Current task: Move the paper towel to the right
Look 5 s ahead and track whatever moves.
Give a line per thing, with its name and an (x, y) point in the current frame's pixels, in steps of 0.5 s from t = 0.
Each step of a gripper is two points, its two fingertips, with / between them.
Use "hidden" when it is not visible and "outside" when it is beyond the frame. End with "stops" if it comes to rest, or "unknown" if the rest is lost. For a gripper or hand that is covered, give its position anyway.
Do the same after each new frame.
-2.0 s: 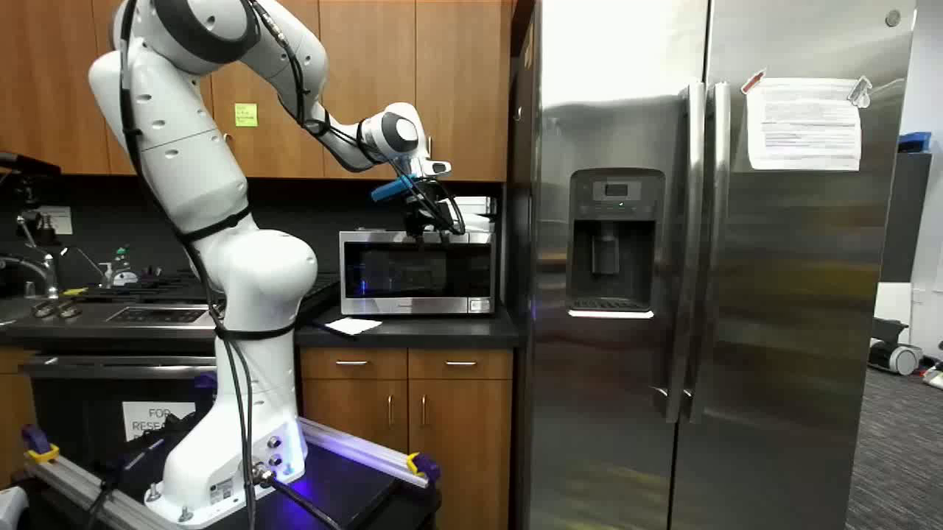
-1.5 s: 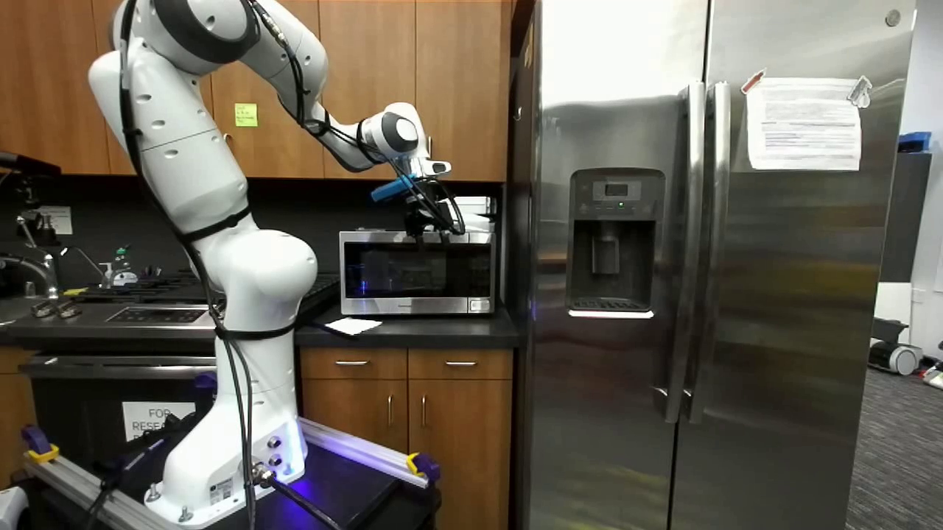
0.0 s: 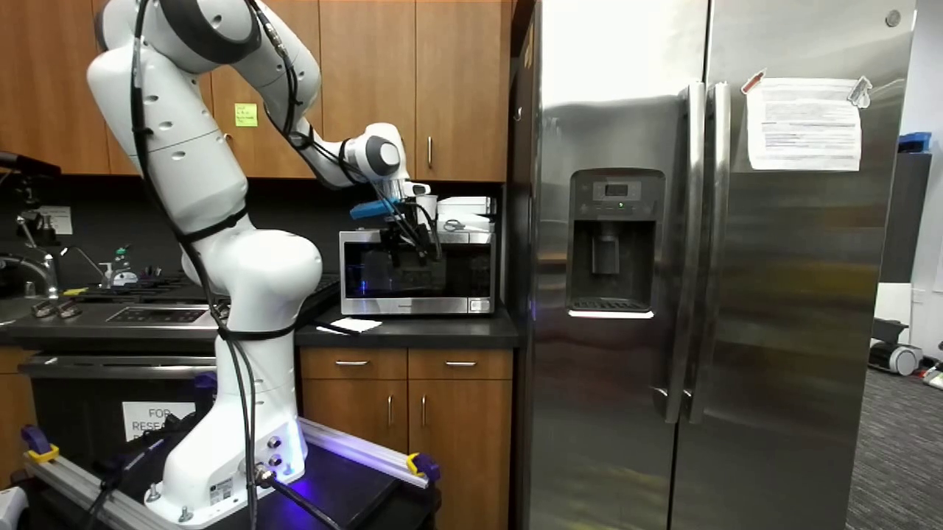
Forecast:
gripper: (423, 265)/(399, 267) (386, 290)/(362, 281) (364, 294)/(337, 285) (358, 299)/(329, 292) (362, 291)/(335, 286) (360, 292)/(336, 286) (349, 303)/(326, 297) (336, 314)/(314, 306) (340, 317)/(320, 309) (351, 318)/(330, 310) (351, 323)/(330, 315)

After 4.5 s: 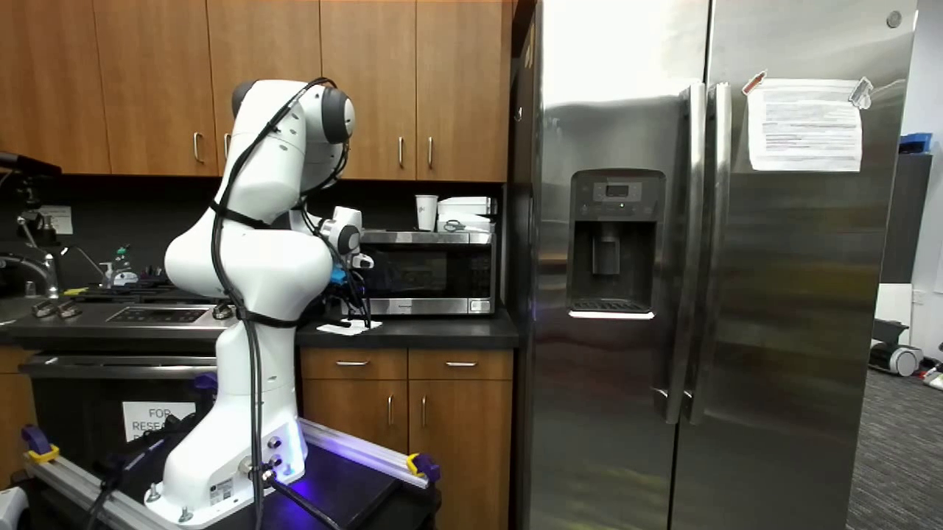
white paper towel: (352, 325) (351, 325) (350, 325) (350, 325) (350, 325) (356, 325) (366, 325) (376, 325) stops
gripper: (350, 318)/(329, 310) (351, 322)/(330, 315) (351, 328)/(333, 321) (348, 326)/(342, 324) (350, 326)/(350, 325) (362, 326)/(362, 326) (382, 326)/(382, 326) (401, 326)/(401, 325) (406, 320)/(406, 320) (393, 313)/(392, 313) (367, 322)/(361, 319)

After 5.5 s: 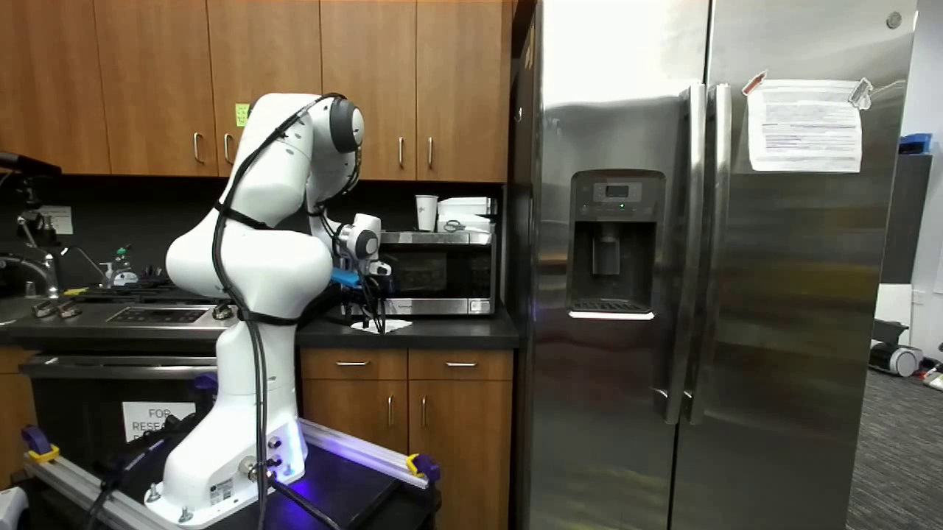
white paper towel: (380, 325) (380, 325) (380, 325) (380, 325) (380, 325) (379, 324) (384, 324) (398, 326) (413, 327) stops
gripper: (365, 325)/(349, 318) (370, 324)/(352, 317) (377, 323)/(359, 315) (378, 327)/(361, 319) (376, 327)/(364, 322) (371, 326)/(370, 325) (377, 326)/(377, 326) (395, 327)/(395, 327) (410, 328)/(410, 328) (412, 328)/(412, 328) (407, 316)/(401, 314)

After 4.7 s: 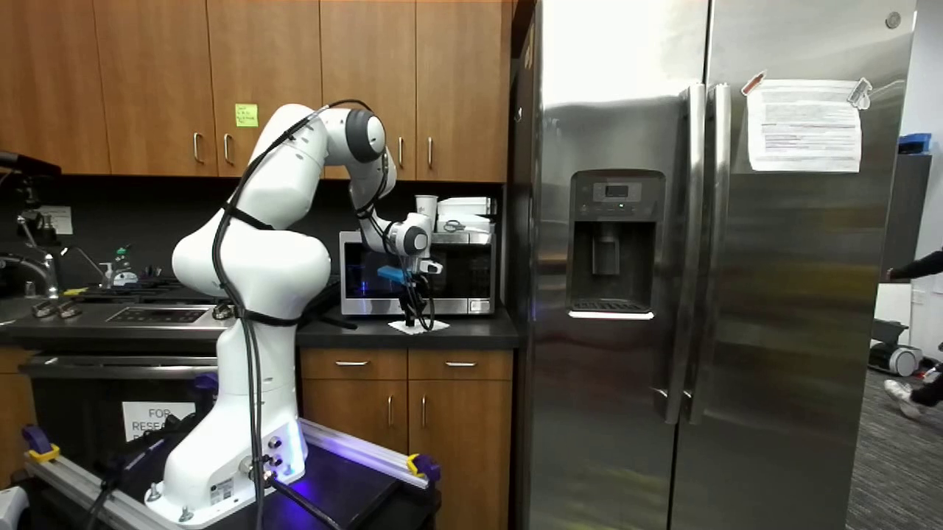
gripper: (411, 324)/(409, 323) (401, 308)/(391, 305) (400, 298)/(390, 294) (417, 301)/(410, 287) (429, 285)/(423, 265) (422, 289)/(419, 269) (433, 295)/(431, 288) (442, 284)/(442, 284) (459, 268)/(459, 268) (456, 263)/(456, 263) (454, 271)/(454, 271)

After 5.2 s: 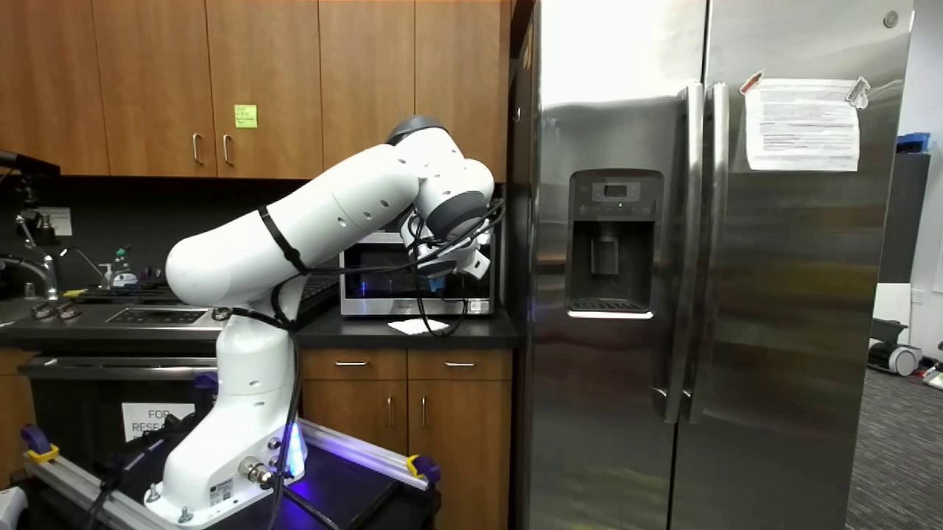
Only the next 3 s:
gripper: (458, 274)/(458, 274) (465, 272)/(465, 272) (464, 269)/(464, 268) (470, 264)/(470, 264) stops

